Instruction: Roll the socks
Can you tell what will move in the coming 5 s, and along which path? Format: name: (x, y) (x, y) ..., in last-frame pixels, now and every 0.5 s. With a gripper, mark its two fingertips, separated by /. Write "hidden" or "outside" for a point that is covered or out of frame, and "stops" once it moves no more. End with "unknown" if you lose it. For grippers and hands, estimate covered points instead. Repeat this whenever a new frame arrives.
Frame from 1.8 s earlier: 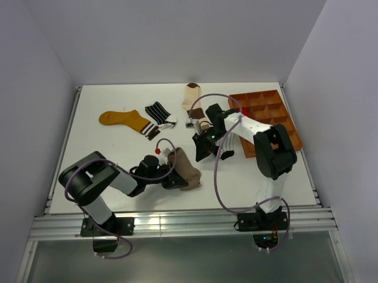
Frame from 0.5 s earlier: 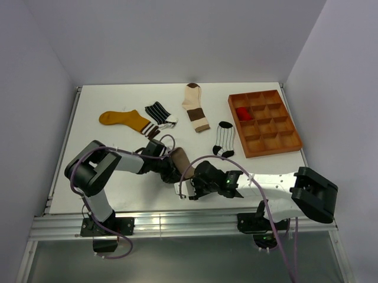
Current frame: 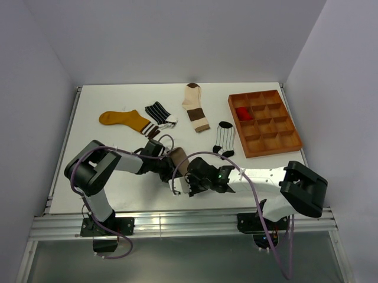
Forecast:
brown sock: (185, 169) (185, 169) (185, 169) (184, 168) (186, 167) (187, 165) (189, 163) (191, 162) (193, 160) (193, 162) (191, 168)
robot's left gripper: (185, 182)/(185, 181) (184, 182)/(186, 181) (184, 182)/(186, 179) (179, 180)/(184, 176) (178, 177)/(183, 175) (181, 173)/(182, 173) (183, 171)/(183, 171) (188, 169)/(188, 169) (190, 169)/(190, 168) (190, 170)/(190, 170) (186, 178)/(187, 178)
robot's right gripper: (191, 184)/(191, 184) (192, 184)/(192, 184) (192, 184)/(192, 184) (191, 182)/(191, 182) (191, 182)/(191, 182) (191, 180)/(191, 180) (191, 175)/(191, 175) (194, 175)/(195, 174) (199, 171)/(200, 169) (203, 157)/(205, 154) (200, 185)/(199, 176)

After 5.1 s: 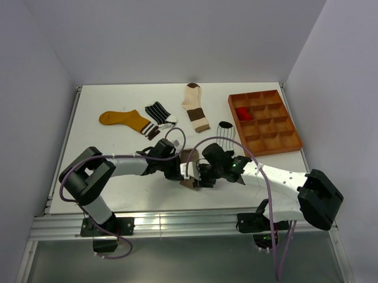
brown sock: (190, 169) (189, 170) (188, 170) (188, 172) (187, 173) (185, 173) (183, 173) (187, 172) stops
robot's left gripper: (186, 179)/(187, 179) (186, 182)/(186, 182) (185, 182)/(186, 182) (185, 183)/(186, 183) (185, 183)/(186, 182) (180, 180)/(186, 178) (171, 176)/(176, 174) (171, 174)/(175, 173) (185, 173)/(191, 175) (186, 176)/(192, 178) (186, 177)/(191, 178)
robot's right gripper: (197, 185)/(195, 176) (194, 190)/(192, 181) (193, 193)/(191, 183) (193, 193)/(191, 185) (193, 188)/(192, 186) (192, 188)/(192, 186) (188, 186)/(187, 184) (193, 182)/(193, 182) stops

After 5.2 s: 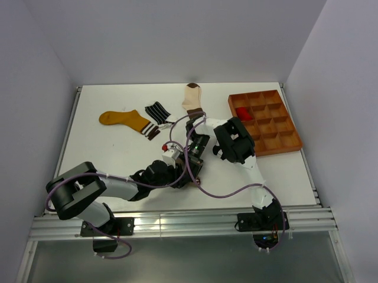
robot's left gripper: (186, 177)/(190, 179) (190, 179)/(190, 179) (194, 180)/(194, 180) (189, 178)/(189, 178) (185, 178)/(185, 178) (184, 179)/(184, 179) (183, 179)/(183, 179) (180, 178)/(182, 177) (171, 169)/(176, 167) (159, 170)/(159, 170) (160, 171)/(162, 171)
robot's right gripper: (192, 181)/(192, 181) (193, 182)/(194, 182) (195, 173)/(196, 172) (205, 160)/(207, 156) (202, 184)/(201, 173) (191, 192)/(188, 181) (189, 186)/(186, 177) (186, 179)/(186, 177) (190, 182)/(189, 180) (189, 187)/(189, 186) (188, 187)/(188, 186)

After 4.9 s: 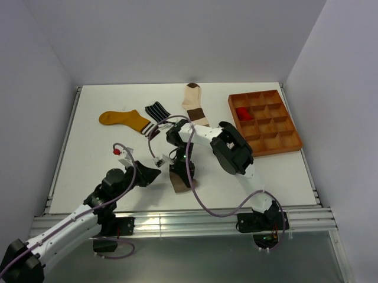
brown sock: (182, 177) (184, 177) (184, 178) (186, 179) (191, 179) (198, 180) (203, 181) (203, 180) (199, 177) (197, 179) (197, 180)
robot's left gripper: (159, 170)/(160, 170) (170, 178)/(178, 180) (180, 177)/(187, 181) (182, 179)/(189, 183) (187, 179)/(193, 184) (192, 181)/(199, 187) (199, 185)/(200, 186) (200, 185)/(200, 185) (195, 183)/(195, 183) (193, 186)/(193, 186) (193, 187)/(193, 187)
robot's right gripper: (188, 187)/(188, 186) (187, 186)/(188, 185) (187, 185)/(187, 185) (187, 185)/(188, 185) (192, 185)/(193, 185) (203, 186)/(204, 185) (206, 186)/(207, 185) (206, 182)/(207, 181) (208, 157)/(210, 154) (209, 174)/(209, 165) (204, 192)/(202, 182)

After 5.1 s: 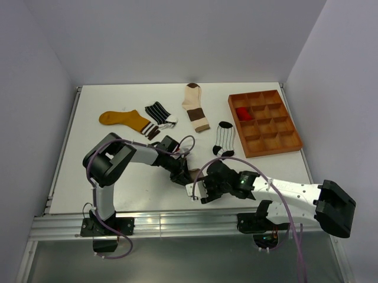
brown sock: (197, 180) (197, 180) (198, 180) (200, 181) (201, 179) (203, 179) (205, 179) (205, 179) (206, 178) (206, 175) (208, 173)
robot's left gripper: (193, 187)/(193, 187) (193, 187)/(193, 187) (186, 178)/(193, 175) (167, 159)/(172, 158) (176, 163)/(181, 164) (197, 169)/(203, 173) (201, 175)/(206, 179) (204, 178)/(204, 178) (204, 175)/(204, 175) (205, 174)/(205, 174) (206, 172)/(206, 172)
robot's right gripper: (204, 193)/(202, 184) (202, 190)/(199, 181) (202, 184)/(201, 182) (206, 183)/(205, 181) (206, 181)/(206, 180) (208, 182)/(207, 181) (208, 182)/(208, 181) (209, 182)/(209, 181) (208, 177)/(209, 175) (210, 174)/(210, 171) (217, 167)/(217, 163)

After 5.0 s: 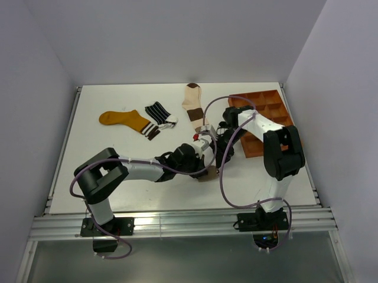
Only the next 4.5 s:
brown sock: (208, 173) (209, 173) (210, 174) (212, 175) (210, 179) (209, 181) hidden hidden (205, 183) (205, 167)
robot's left gripper: (206, 172)/(206, 172) (206, 172)/(206, 172) (207, 172)/(207, 172) (210, 174)/(210, 174) (209, 178)/(209, 178) (209, 180)/(209, 180) (208, 183)/(208, 183) (207, 183)/(207, 183) (203, 181)/(206, 179) (189, 146)/(191, 145)
robot's right gripper: (216, 167)/(217, 163) (219, 156)/(220, 152) (231, 138)/(241, 127) (224, 167)/(228, 152) (219, 182)/(219, 166) (216, 188)/(214, 172) (216, 191)/(212, 176) (213, 189)/(210, 180) (211, 187)/(210, 182) (211, 177)/(211, 172)

